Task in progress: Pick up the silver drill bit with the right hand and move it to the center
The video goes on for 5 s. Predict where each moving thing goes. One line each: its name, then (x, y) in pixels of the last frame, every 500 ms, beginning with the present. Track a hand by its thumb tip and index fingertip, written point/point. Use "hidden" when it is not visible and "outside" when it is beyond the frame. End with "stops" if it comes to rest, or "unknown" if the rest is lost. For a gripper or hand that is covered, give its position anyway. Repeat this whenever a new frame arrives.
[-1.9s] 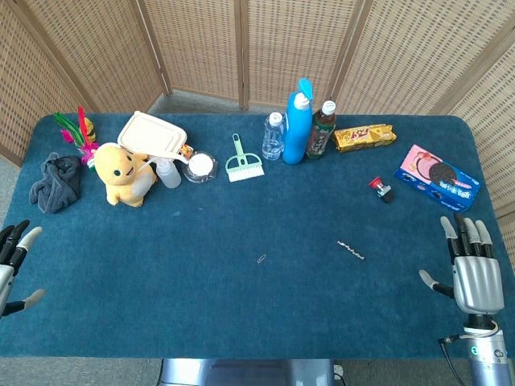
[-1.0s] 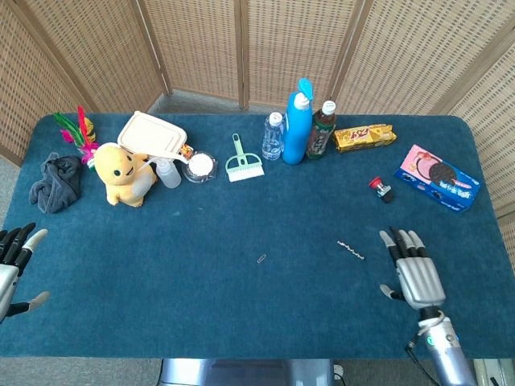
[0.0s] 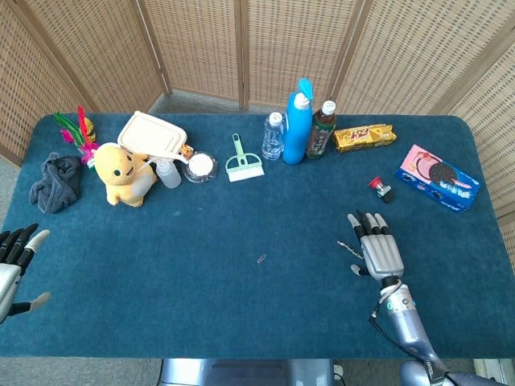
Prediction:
right robot hand: (352, 266)/(349, 215) (357, 262)/(356, 212) (361, 259)/(360, 209) (361, 253)/(361, 203) (354, 251)/(353, 201) (336, 255)/(335, 225) (334, 254)/(335, 236) (336, 256)/(338, 238) (335, 254)/(337, 241) stops

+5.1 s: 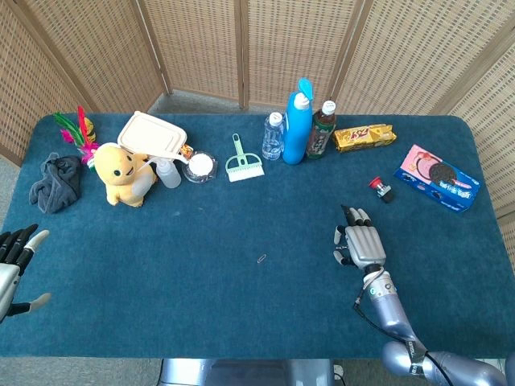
silver drill bit: (351, 249) (351, 249) (351, 248) (351, 248) (351, 248) (351, 248) (345, 249) (319, 253) (282, 257) (256, 255) (237, 257)
right robot hand: (335, 252)/(336, 243) (336, 252)/(337, 243) (337, 250)/(338, 244) (337, 249)/(337, 243) (337, 249)/(338, 245) (338, 249)/(338, 246) (332, 249)/(333, 246) (306, 254)/(306, 250) (269, 258)/(270, 254) (243, 253)/(244, 249) (225, 254)/(226, 250)

